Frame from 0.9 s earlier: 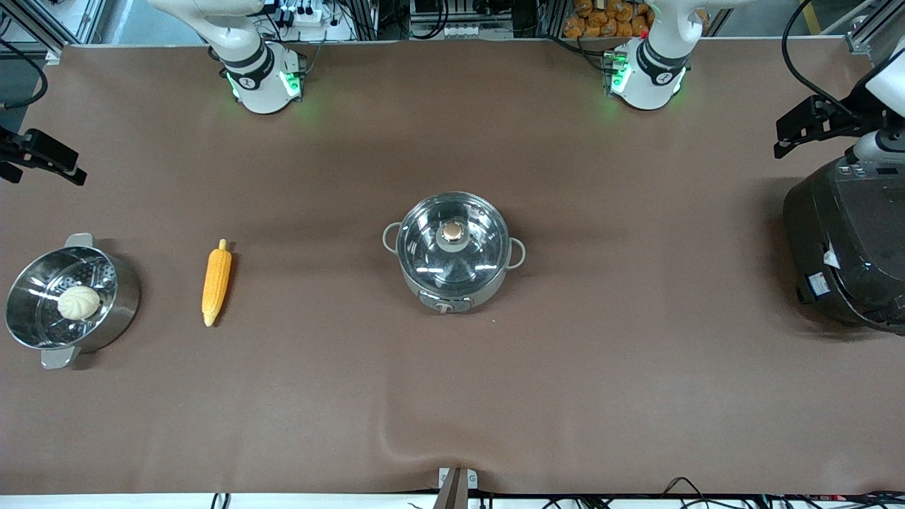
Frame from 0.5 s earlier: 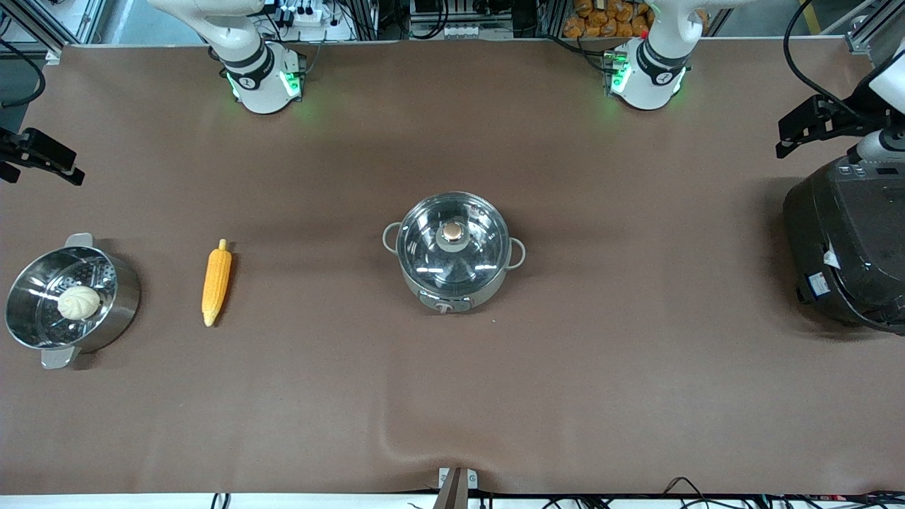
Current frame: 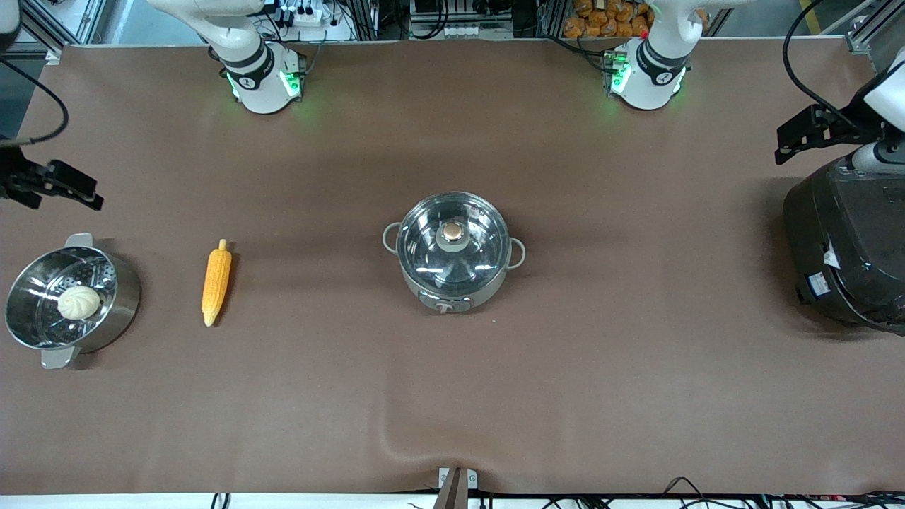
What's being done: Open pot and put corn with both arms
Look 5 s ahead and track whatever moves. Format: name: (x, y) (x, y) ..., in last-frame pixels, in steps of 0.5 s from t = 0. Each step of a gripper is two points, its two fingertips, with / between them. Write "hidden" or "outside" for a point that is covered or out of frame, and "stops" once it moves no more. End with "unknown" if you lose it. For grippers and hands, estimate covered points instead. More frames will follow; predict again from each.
yellow corn cob: (216, 283) (216, 283) (216, 283) (216, 283) (215, 283) (208, 282) (201, 282) (228, 271) (342, 244) (449, 235) (450, 245)
glass pot lid with knob: (452, 242) (452, 242) (452, 242) (452, 242) (452, 242) (452, 242) (452, 242) (477, 244) (589, 285) (666, 306) (646, 308)
robot's left gripper: (779, 160)/(844, 164) (739, 184)/(799, 189) (586, 240)/(638, 244) (469, 226)/(515, 230) (438, 222)/(480, 227) (429, 231)/(470, 237) (440, 232)/(462, 232) (450, 228)/(473, 226) (589, 284)/(612, 273) (670, 303)/(691, 292) (639, 306)/(657, 297)
robot's right gripper: (40, 203)/(98, 204) (88, 253)/(140, 253) (155, 268)/(198, 268) (179, 282)/(217, 280) (197, 283)/(224, 281) (190, 280)/(206, 279) (189, 286)/(206, 282) (213, 275)/(230, 272) (339, 242)/(356, 240) (445, 233)/(460, 233) (435, 243)/(464, 243)

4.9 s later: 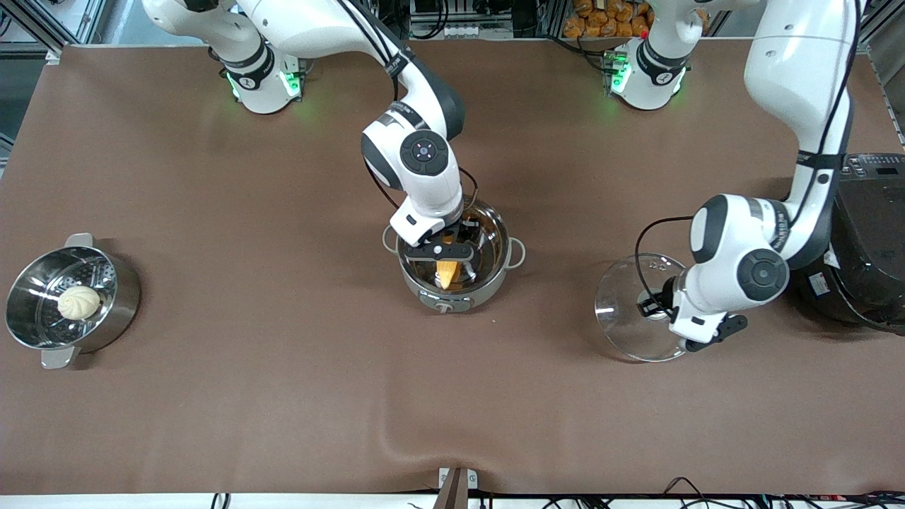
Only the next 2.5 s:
robot's left gripper: (645, 307)/(663, 298) (632, 307)/(657, 295) (656, 293)/(695, 276) (706, 223)/(759, 220) (760, 167)/(822, 176) (760, 158)/(822, 166)
robot's right gripper: (437, 243)/(460, 243) (389, 253)/(431, 255) (207, 266)/(256, 262) (53, 213)/(116, 216) (8, 202)/(71, 204) (9, 182)/(70, 184)

